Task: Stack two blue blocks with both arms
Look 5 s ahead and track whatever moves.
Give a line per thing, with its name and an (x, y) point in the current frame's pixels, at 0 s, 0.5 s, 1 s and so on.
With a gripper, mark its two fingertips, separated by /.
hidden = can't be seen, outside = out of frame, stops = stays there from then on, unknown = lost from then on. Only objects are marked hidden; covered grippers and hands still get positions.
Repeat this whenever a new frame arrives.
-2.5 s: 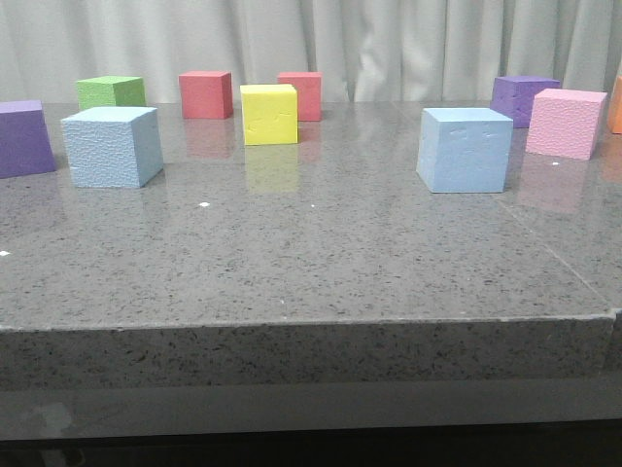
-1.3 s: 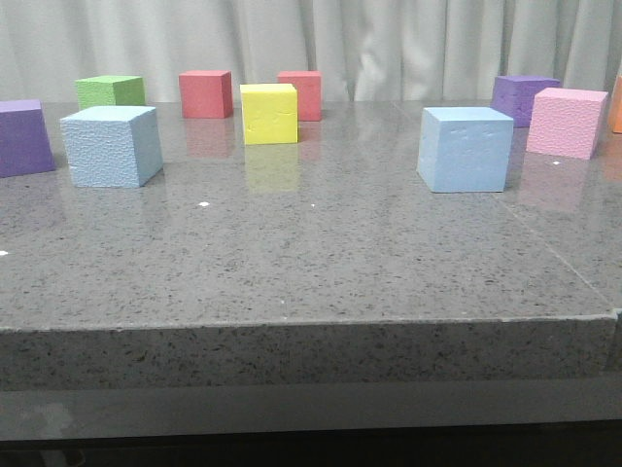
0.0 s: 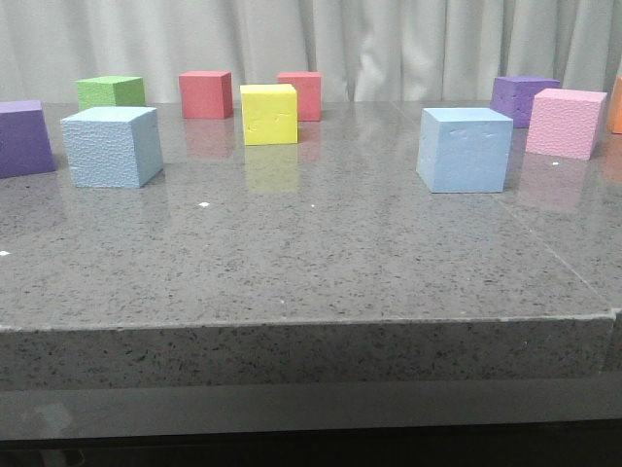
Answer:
smooth light blue block: (466, 150) (466, 150) (466, 150) (466, 150) (466, 150) (466, 150) (465, 149) (445, 133) (370, 89) (338, 152) (336, 156)
robot's right gripper: outside outside outside outside outside (412, 40)/(486, 53) (403, 111)/(472, 119) (403, 105)/(456, 113) (306, 56)/(365, 68) (271, 110)/(344, 121) outside

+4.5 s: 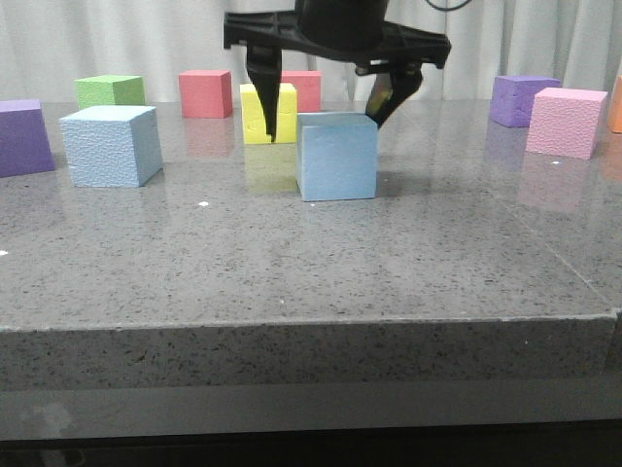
textured light blue block: (112, 146) (112, 146) (112, 146) (112, 146) (112, 146) (112, 146) (112, 146) (112, 146) (113, 144) (159, 98) (285, 28)
robot's left gripper: outside outside outside outside outside outside outside (90, 43)/(155, 44) (112, 98)/(166, 99) (153, 50)/(198, 54) outside
robot's right gripper: (269, 106)/(342, 118) outside outside outside outside stops

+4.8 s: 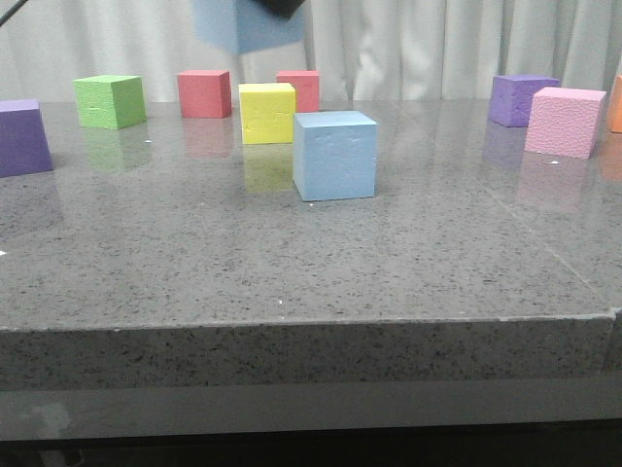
textured light blue block: (249, 11) (329, 49) (337, 80) stops
robot's left gripper: outside outside (355, 8)/(365, 27) (358, 3)/(371, 24) outside outside outside outside outside outside outside

